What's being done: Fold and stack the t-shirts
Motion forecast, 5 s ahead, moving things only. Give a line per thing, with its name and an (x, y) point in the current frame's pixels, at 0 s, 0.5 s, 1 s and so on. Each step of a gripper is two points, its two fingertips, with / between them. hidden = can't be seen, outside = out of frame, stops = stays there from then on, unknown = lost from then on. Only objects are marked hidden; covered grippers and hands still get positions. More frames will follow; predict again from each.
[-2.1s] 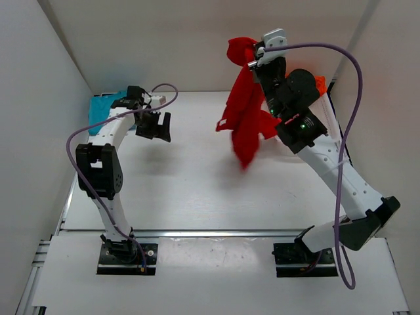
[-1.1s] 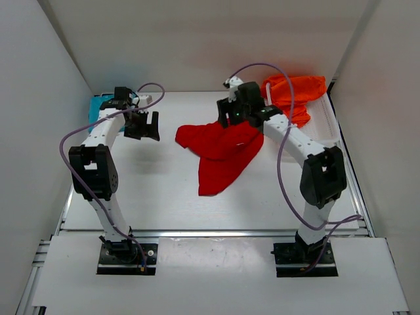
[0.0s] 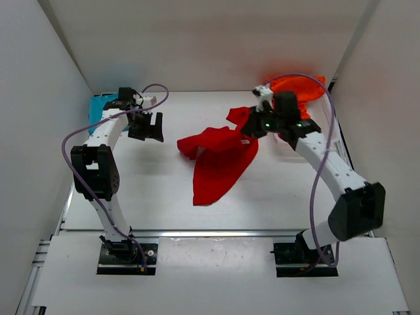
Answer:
red t-shirt: (220, 155) (228, 158) (228, 159) (229, 158) (233, 157) (236, 157) (239, 149) (235, 138) (222, 131) (209, 124) (201, 122)
robot's left gripper: (145, 139)/(163, 141) (161, 142)/(178, 147) (142, 164)/(160, 162) (152, 164)/(170, 170) (184, 178)/(196, 192) (191, 192)/(205, 202) (201, 194)/(201, 194) (131, 66)/(131, 66) (114, 110)/(114, 110) (137, 119)/(137, 119) (108, 42)/(108, 42)
robot's right gripper: (240, 130)/(240, 130) (257, 143)/(269, 140) (197, 167)/(206, 161) (205, 166)/(205, 166) (252, 148)/(252, 148) (262, 147)/(262, 147) (267, 138)/(267, 138) (274, 63)/(274, 63) (256, 108)/(256, 108) (263, 118)/(263, 118) (278, 41)/(278, 41)

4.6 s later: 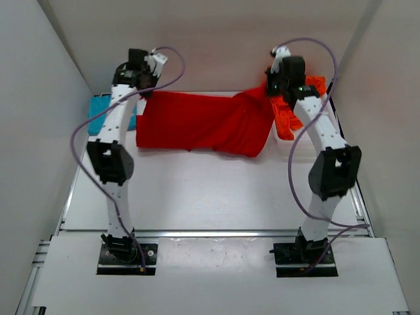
red t-shirt: (206, 122) (200, 122) (194, 131) (191, 153) (189, 161) (188, 163) (188, 163) (190, 159) (192, 161) stops
robot's left gripper: (147, 92)/(147, 92) (101, 48)/(101, 48) (132, 164)/(132, 164) (126, 200)/(126, 200) (119, 208)/(122, 212) (109, 179)/(120, 186) (121, 170)/(131, 175) (120, 168)/(128, 171) (120, 173)/(128, 177) (116, 163)/(126, 168) (130, 145)/(138, 149)
robot's right gripper: (265, 86)/(265, 86) (272, 58)/(272, 58) (256, 164)/(256, 164) (248, 198)/(248, 198) (243, 212)/(253, 203) (247, 171)/(258, 168) (249, 172)/(254, 171) (263, 174)/(263, 174) (265, 180)/(270, 181) (243, 116)/(252, 115) (240, 135)/(246, 135)

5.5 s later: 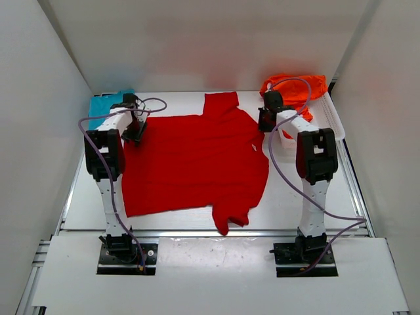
red t-shirt: (197, 161) (197, 161) (197, 161) (197, 161) (197, 161) (197, 161) (197, 158) (196, 152) (196, 147) (196, 144) (196, 143)
robot's left gripper: (128, 143)/(137, 146) (129, 129)/(141, 134) (124, 187)/(132, 197) (119, 212)/(121, 226) (117, 211)/(117, 211) (121, 205)/(121, 205) (121, 204)/(121, 204) (120, 187)/(120, 187) (124, 174)/(124, 174) (121, 177)/(122, 177) (121, 171)/(121, 171)
robot's right gripper: (262, 130)/(262, 130) (250, 125)/(257, 125) (240, 148)/(248, 145) (249, 205)/(257, 201) (248, 223)/(257, 216) (244, 225)/(253, 218) (248, 214)/(248, 214) (249, 177)/(249, 177) (247, 154)/(247, 154) (251, 152)/(251, 152) (251, 151)/(253, 151)

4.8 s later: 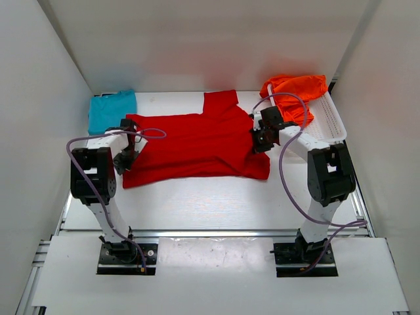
red t-shirt: (196, 144) (195, 143) (195, 142) (195, 143) (195, 143) (192, 155) (190, 163) stops
robot's left gripper: (120, 174)/(120, 174) (119, 159)/(120, 160) (106, 150)/(124, 156) (109, 172)/(127, 176) (125, 174)/(125, 174) (115, 195)/(115, 195) (99, 172)/(114, 180) (216, 161)/(219, 177) (227, 177)/(230, 193) (229, 178)/(229, 180) (213, 158)/(213, 158)
robot's right gripper: (254, 152)/(254, 152) (249, 142)/(252, 142) (249, 149)/(256, 147) (251, 173)/(259, 172) (258, 179)/(258, 179) (260, 191)/(260, 191) (262, 197)/(268, 198) (257, 185)/(257, 185) (258, 193)/(258, 194) stops

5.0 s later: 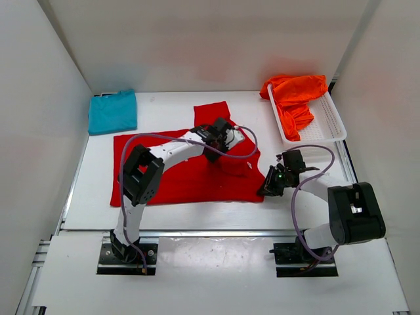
red t-shirt: (190, 163) (190, 163) (190, 163) (190, 163) (190, 163) (188, 165) (188, 165) (188, 165) (188, 166) (190, 166) (194, 171)
robot's left gripper: (213, 158)/(213, 158) (200, 154)/(207, 161) (215, 160)/(220, 171) (213, 158)/(216, 167) (212, 152)/(213, 152) (200, 151)/(208, 159) (190, 147)/(200, 156) (130, 160)/(144, 165) (105, 196)/(122, 200) (119, 199)/(119, 199) (109, 214)/(110, 215)
robot's right gripper: (257, 192)/(258, 193) (258, 189)/(259, 189) (258, 189)/(259, 190) (258, 189)/(260, 189) (259, 190)/(260, 191) (259, 180)/(261, 180) (258, 193)/(266, 195) (259, 197)/(260, 197) (259, 197)/(259, 197) (261, 198)/(261, 198) (268, 221)/(268, 221)

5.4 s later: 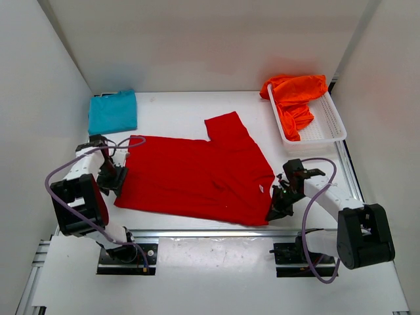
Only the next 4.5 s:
red t-shirt: (198, 175) (197, 175) (197, 175) (196, 175) (195, 181) (196, 186) stops
robot's left gripper: (109, 195)/(121, 197) (116, 198)/(128, 199) (110, 198)/(121, 199) (118, 203)/(118, 203) (113, 219)/(113, 219) (91, 205)/(106, 208) (103, 154)/(116, 155) (108, 152)/(121, 151) stops
robot's right gripper: (266, 219)/(266, 219) (266, 219)/(266, 219) (263, 216)/(263, 216) (265, 213)/(265, 213) (275, 221)/(275, 221) (264, 188)/(278, 191) (233, 111)/(241, 114) (223, 118)/(232, 119) (227, 121)/(238, 121) (230, 122)/(230, 122)

